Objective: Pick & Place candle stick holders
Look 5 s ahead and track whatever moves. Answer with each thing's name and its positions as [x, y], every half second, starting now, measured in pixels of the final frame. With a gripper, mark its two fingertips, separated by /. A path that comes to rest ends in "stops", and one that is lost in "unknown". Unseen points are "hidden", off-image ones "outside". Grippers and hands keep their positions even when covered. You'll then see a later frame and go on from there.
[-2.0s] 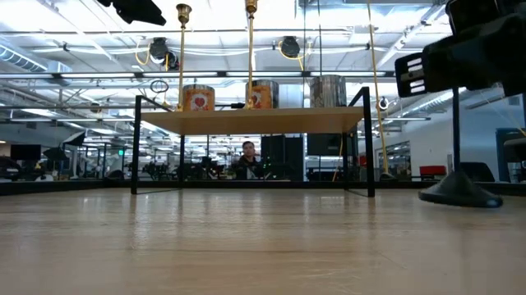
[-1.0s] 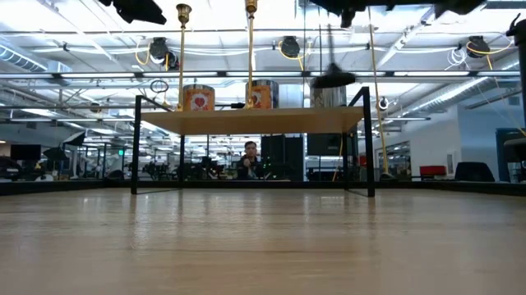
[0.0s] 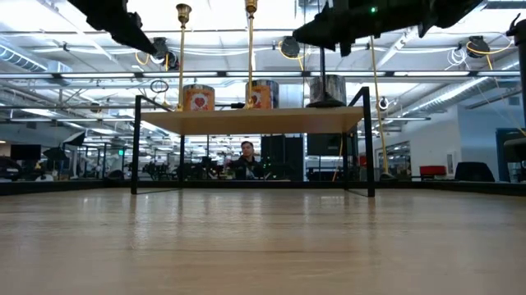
robot's left gripper: [156, 52]/[150, 47] [161, 49]/[155, 43] [161, 49]/[155, 43] [165, 37]/[157, 34] [136, 8]/[127, 3] [128, 31]/[120, 27] [126, 49]/[118, 46] [129, 61]/[122, 59] [126, 57]/[115, 52] [133, 69]/[124, 63] [132, 82]/[122, 76]
robot's right gripper: [295, 32]/[297, 36] [298, 46]/[301, 49] [303, 30]/[308, 36] outside/[331, 1] [373, 9]/[368, 19] [405, 29]/[393, 40] [430, 39]/[411, 51] [430, 53]/[412, 64] [428, 67]/[410, 79] stops

